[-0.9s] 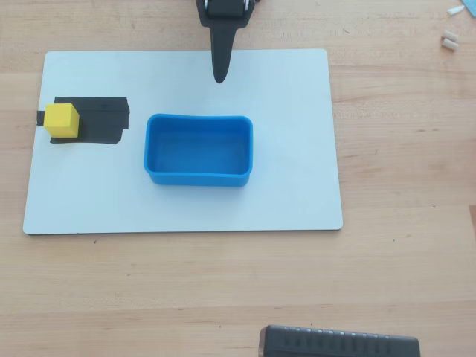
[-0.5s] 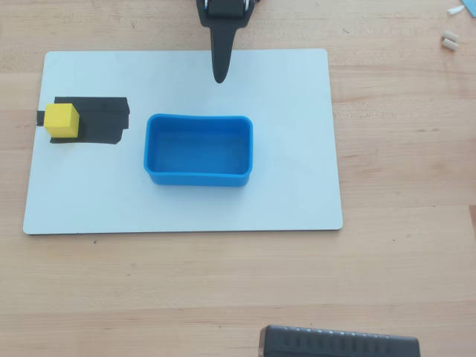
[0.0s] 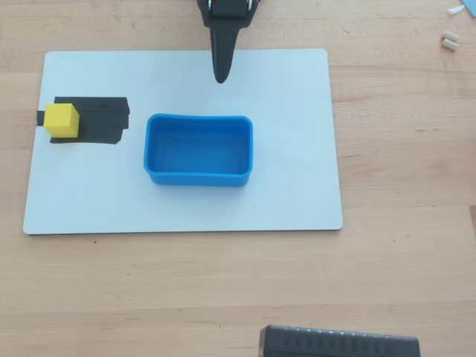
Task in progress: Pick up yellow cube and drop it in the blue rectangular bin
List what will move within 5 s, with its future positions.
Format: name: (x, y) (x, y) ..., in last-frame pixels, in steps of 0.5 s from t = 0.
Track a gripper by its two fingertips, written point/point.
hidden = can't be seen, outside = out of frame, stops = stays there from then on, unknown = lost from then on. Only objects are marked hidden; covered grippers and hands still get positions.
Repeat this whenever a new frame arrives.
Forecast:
yellow cube: (62, 120) (62, 120) (62, 120) (62, 120) (62, 120) (64, 118) (82, 109) (137, 112) (195, 123) (209, 144) (208, 158)
gripper: (220, 84)/(220, 84) (163, 74)/(163, 74) (87, 78)/(87, 78) (64, 91)/(64, 92) (58, 93)/(52, 127) (68, 103)/(64, 132) (82, 101)/(77, 124) (151, 99)/(148, 123) (211, 111)/(212, 132) (205, 124)/(206, 149) (219, 76)/(219, 81)

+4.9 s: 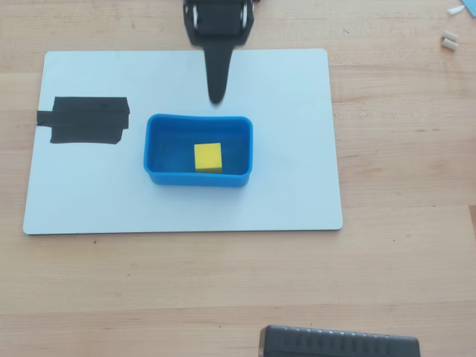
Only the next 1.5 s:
gripper: (214, 88)/(216, 104) (224, 66)/(224, 66) (223, 80)/(223, 80) (223, 81)/(223, 81)

